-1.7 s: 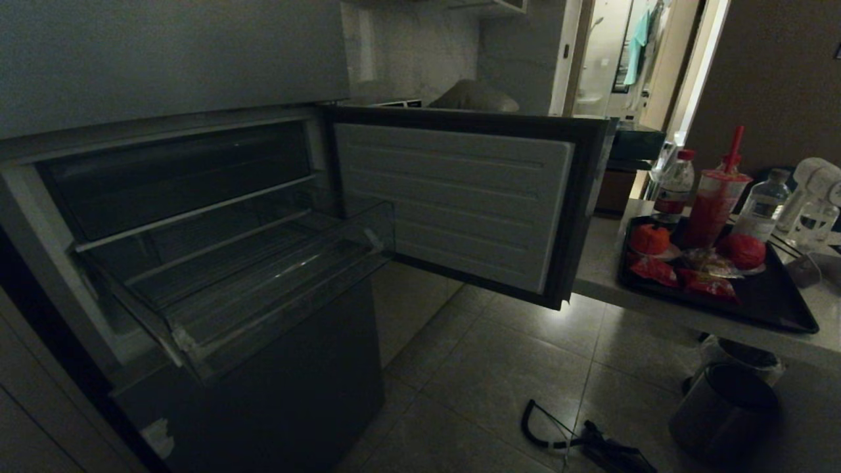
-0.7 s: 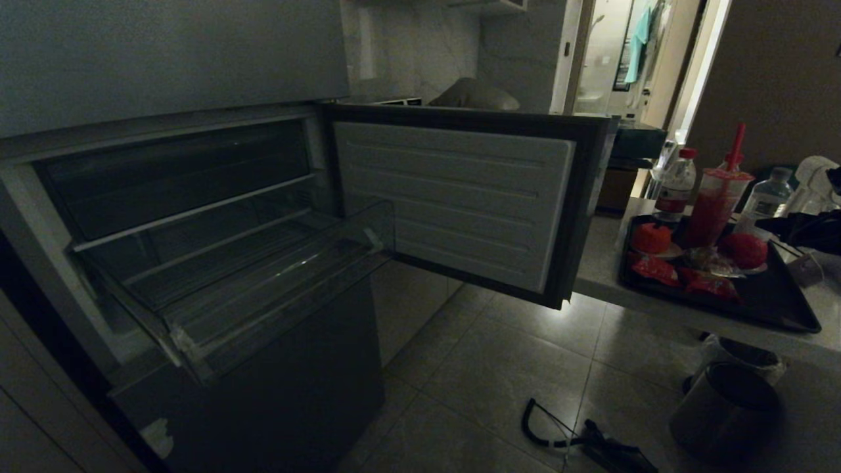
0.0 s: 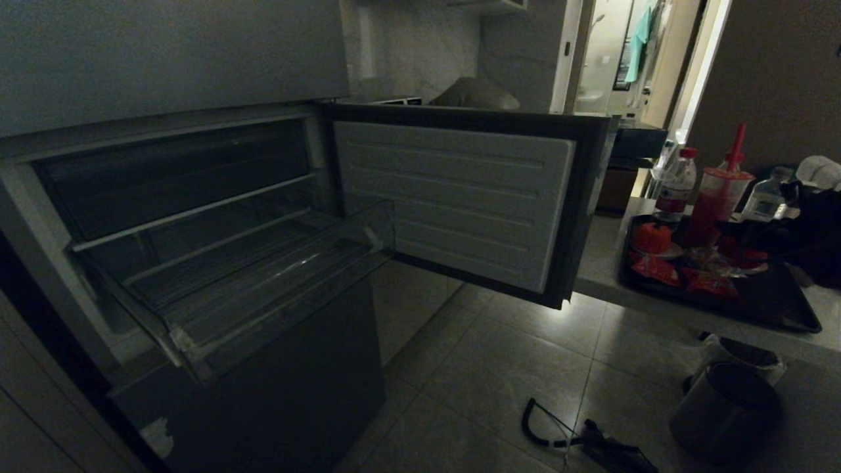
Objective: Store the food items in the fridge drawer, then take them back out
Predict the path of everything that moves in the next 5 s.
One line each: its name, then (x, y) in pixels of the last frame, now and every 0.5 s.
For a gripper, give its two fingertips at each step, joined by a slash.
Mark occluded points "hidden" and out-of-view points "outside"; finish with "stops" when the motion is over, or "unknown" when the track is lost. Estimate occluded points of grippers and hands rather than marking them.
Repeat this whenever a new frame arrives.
red apple: (744, 251) (742, 250) (741, 248) (742, 248) (750, 240) (776, 258) (827, 350) (840, 466) hidden hidden hidden
black robot gripper: (723, 231)/(765, 242) (719, 240)/(764, 242) (716, 248)/(763, 242) (721, 250)/(759, 241) (729, 244)/(760, 232) (735, 233)/(769, 221) outside outside outside outside outside

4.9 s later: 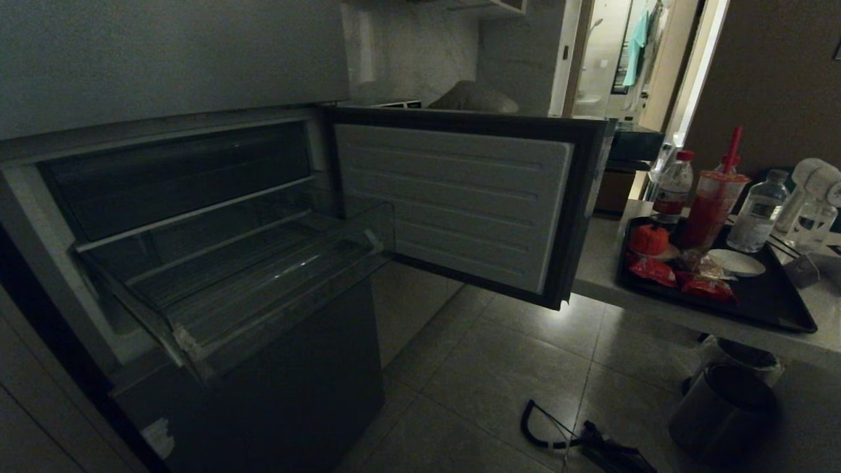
red apple: hidden hidden hidden hidden hidden hidden hidden (626, 191) (593, 212) (570, 248) (557, 263)
orange citrus fruit: (650, 240) (696, 251) hidden hidden hidden hidden hidden hidden hidden hidden hidden
black robot gripper: outside outside outside outside outside outside outside (601, 189)/(623, 183) (578, 206)/(597, 199) (578, 204)/(603, 197) outside

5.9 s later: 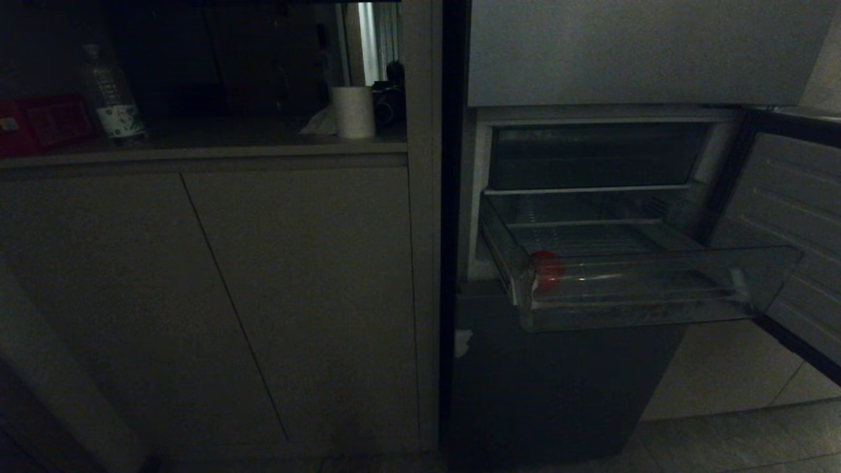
red apple: (544, 272) (546, 273) (495, 272) (399, 270) (302, 282) (263, 292) (264, 294) (265, 295) (235, 332) (209, 364) (209, 364)
orange citrus fruit: hidden hidden hidden hidden (715, 255) (717, 256) (720, 259) (724, 261) (763, 286) (792, 305) (792, 305)

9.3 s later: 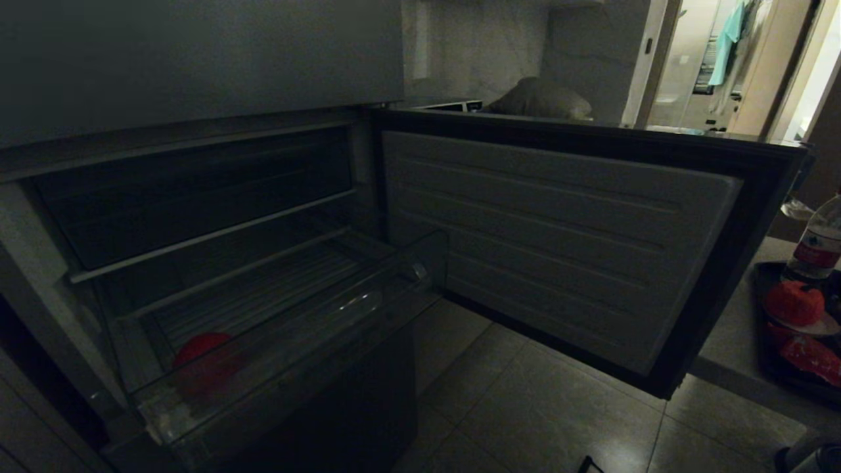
orange citrus fruit: (792, 305) (792, 305) (792, 305) (792, 305) (792, 304) (796, 293) (814, 320) (819, 344) (817, 360) (829, 389) hidden
black robot gripper: outside outside (797, 304)/(825, 279) (790, 307)/(813, 282) (788, 306)/(808, 284) (793, 300)/(809, 275) (797, 314)/(823, 303) (798, 329)/(827, 328) (792, 343)/(824, 345) (799, 369)/(833, 369) outside

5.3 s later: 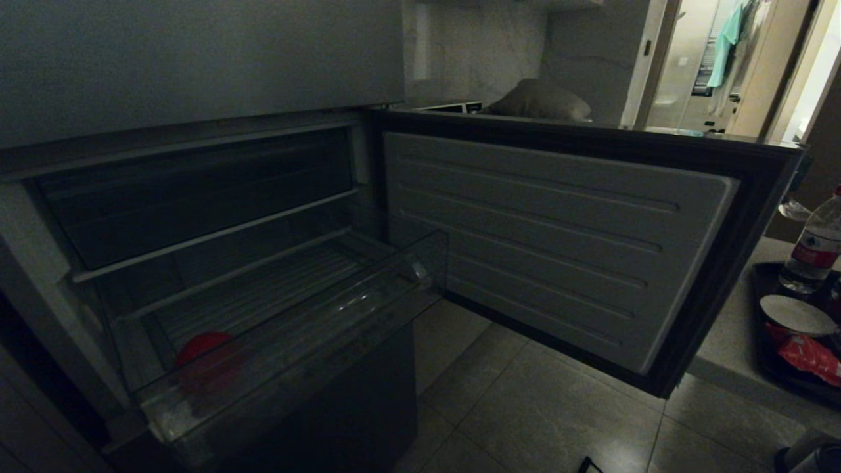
red apple: (209, 364) (209, 364) (209, 364) (209, 364) (209, 364) (250, 348) (331, 331) (432, 314) (464, 311) (473, 311) (473, 311)

